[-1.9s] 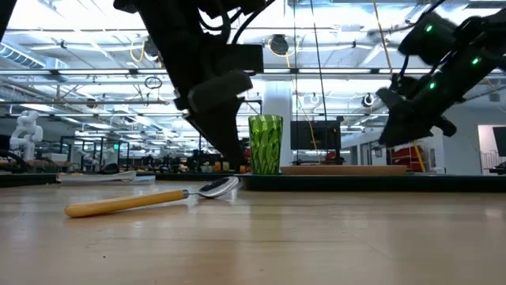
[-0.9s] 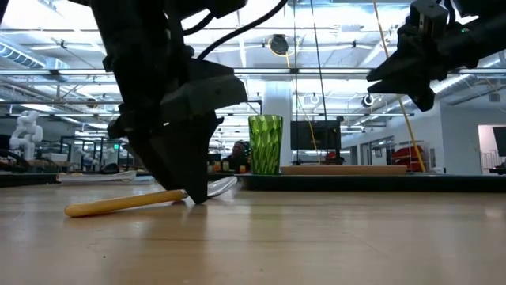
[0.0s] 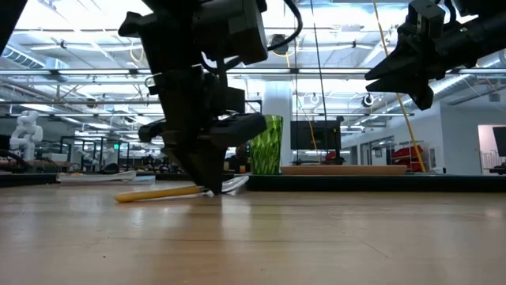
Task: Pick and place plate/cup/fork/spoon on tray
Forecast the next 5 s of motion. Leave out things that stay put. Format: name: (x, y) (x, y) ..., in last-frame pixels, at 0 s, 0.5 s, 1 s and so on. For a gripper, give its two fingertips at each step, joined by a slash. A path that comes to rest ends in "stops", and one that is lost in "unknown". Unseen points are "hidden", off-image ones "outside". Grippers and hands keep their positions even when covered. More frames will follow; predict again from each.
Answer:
spoon with yellow handle: (182, 191) (182, 191) (193, 191) (236, 192) (236, 192) (236, 192) (241, 192) (253, 190) (268, 183) (297, 155) (348, 124)
robot's left gripper: (208, 192)/(217, 194) (170, 156)/(176, 160) (154, 202)/(157, 207) (216, 166)/(217, 166) (181, 146)/(177, 152) (139, 143)/(137, 146) (153, 130)/(152, 131) stops
robot's right gripper: (368, 73)/(370, 83) (369, 75)/(371, 84) (367, 78)/(369, 88) (343, 75)/(344, 86) (265, 103)/(273, 108) (220, 156)/(240, 155) (235, 187)/(254, 185) (254, 203)/(260, 202) (259, 182)/(262, 181) (284, 156)/(286, 156) (335, 124)/(337, 124)

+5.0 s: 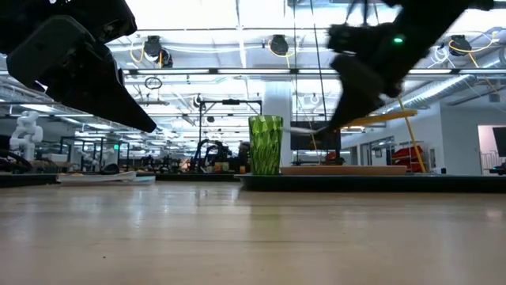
spoon with yellow handle: (348, 124) (409, 116) (428, 136) (435, 152) (443, 169) (444, 172) (448, 177) stops
robot's left gripper: (155, 128)/(154, 128) (161, 122)/(160, 121) (164, 118)/(163, 117) (166, 115)/(165, 114) (166, 115)/(165, 114) (166, 115)/(165, 114) (166, 115)/(165, 114) (185, 99)/(186, 98) (175, 30)/(176, 25) (180, 54)/(182, 48) (174, 56)/(174, 50)
robot's right gripper: (335, 124)/(337, 124) (390, 113)/(393, 113) (414, 134)/(417, 133) (435, 154)/(439, 153) (438, 168)/(442, 168) (438, 168)/(442, 168) (436, 169)/(445, 167) (370, 113)/(375, 115) (379, 79)/(379, 79) (395, 72)/(395, 72) (402, 68)/(402, 68)

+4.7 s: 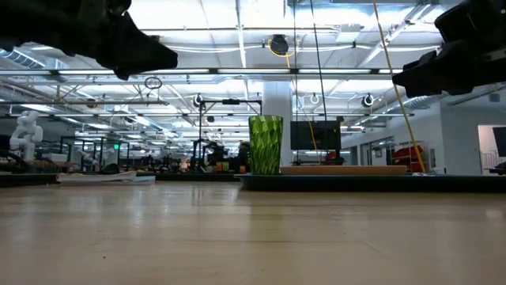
robot's left gripper: (179, 62)/(179, 57) (169, 55)/(166, 49) (145, 80)/(142, 76) (138, 68)/(138, 68) (139, 66)/(139, 66) (139, 66)/(139, 66) (138, 70)/(138, 70) (131, 57)/(131, 57) (124, 65)/(124, 65) stops
robot's right gripper: (398, 71)/(398, 71) (410, 55)/(410, 55) (416, 56)/(416, 56) (426, 39)/(426, 39) (415, 56)/(415, 56) (403, 73)/(403, 73) stops

